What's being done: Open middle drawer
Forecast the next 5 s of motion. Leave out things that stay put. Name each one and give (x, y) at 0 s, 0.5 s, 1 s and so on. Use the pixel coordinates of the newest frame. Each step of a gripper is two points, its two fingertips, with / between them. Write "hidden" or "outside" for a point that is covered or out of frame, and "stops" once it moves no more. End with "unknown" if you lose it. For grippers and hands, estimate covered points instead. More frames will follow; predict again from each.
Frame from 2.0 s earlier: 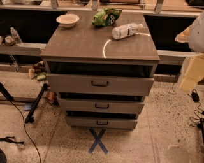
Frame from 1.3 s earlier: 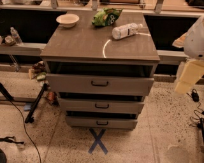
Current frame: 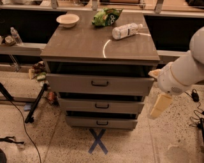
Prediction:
robot gripper: (149, 74)/(152, 117) (136, 84)/(139, 127) (124, 93)/(128, 136) (123, 94)/(126, 136) (121, 97)/(122, 137) (119, 101)/(120, 138) (118, 102)/(120, 138) (119, 102)/(120, 135) (120, 100)/(120, 131) (120, 98)/(120, 127) (120, 97)/(120, 125)

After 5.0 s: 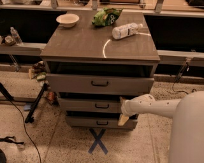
grey drawer with black handle: (101, 103) (101, 103) (100, 106) (100, 110) (99, 112) stops
robot gripper: (120, 97)/(120, 125) (120, 99)/(119, 120) (119, 103)/(119, 116) (119, 111)/(119, 117) (120, 115)/(119, 120) (119, 113)/(120, 122) (119, 109)/(122, 128) (119, 104)/(124, 135) (119, 105)/(124, 136) (120, 107)/(124, 136) (120, 110)/(123, 135)

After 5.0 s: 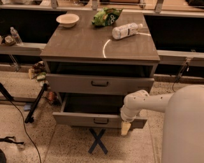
robot gripper: (120, 110)/(123, 135) (121, 116)/(122, 127) (121, 120)/(122, 126) (122, 122)/(122, 126) (121, 119)/(121, 124) (120, 113)/(122, 121) (120, 111)/(121, 118) (120, 111)/(121, 114) (119, 112)/(120, 115) (118, 114)/(119, 117) (117, 115)/(117, 118)

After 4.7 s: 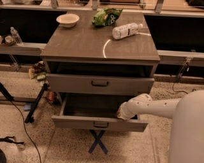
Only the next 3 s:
grey drawer with black handle: (99, 113) (99, 114) (99, 115) (99, 118) (99, 121) (99, 121) (98, 122)
robot gripper: (118, 114)/(118, 117) (116, 116)/(117, 119) (116, 119)/(117, 122) (117, 123)/(118, 126) (116, 129)/(117, 131) (116, 127)/(117, 130) (116, 125)/(117, 128)

